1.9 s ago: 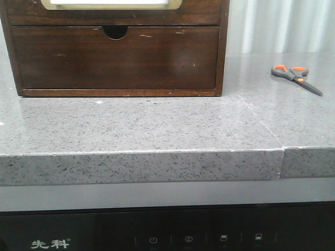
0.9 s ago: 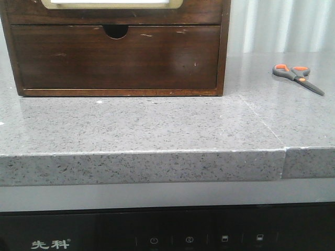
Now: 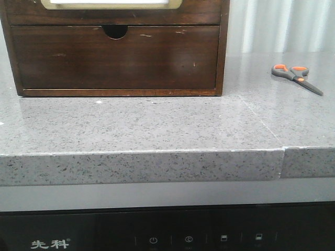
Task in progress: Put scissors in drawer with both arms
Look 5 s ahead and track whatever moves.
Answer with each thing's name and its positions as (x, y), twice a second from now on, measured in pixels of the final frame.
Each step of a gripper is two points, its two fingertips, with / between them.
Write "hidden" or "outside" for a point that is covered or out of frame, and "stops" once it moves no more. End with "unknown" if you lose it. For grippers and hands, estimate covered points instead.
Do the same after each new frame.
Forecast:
wooden drawer with white handle: (114, 10) (114, 10) (114, 10) (114, 10) (114, 10) (114, 10) (114, 10) (114, 11) (116, 15) (116, 19) (116, 20)
left gripper: outside outside outside outside outside (65, 28)/(65, 0) (74, 18)/(73, 0) (71, 13)/(70, 0) (35, 17)/(37, 0) (19, 29)/(28, 0) (12, 74)/(29, 6)

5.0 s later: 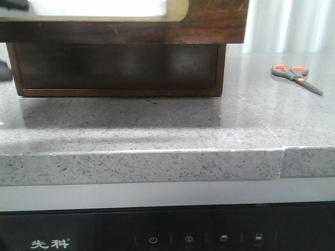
right gripper: outside outside outside outside outside outside (301, 66)/(330, 62) (293, 80)/(315, 78) (302, 85)/(311, 84) outside outside

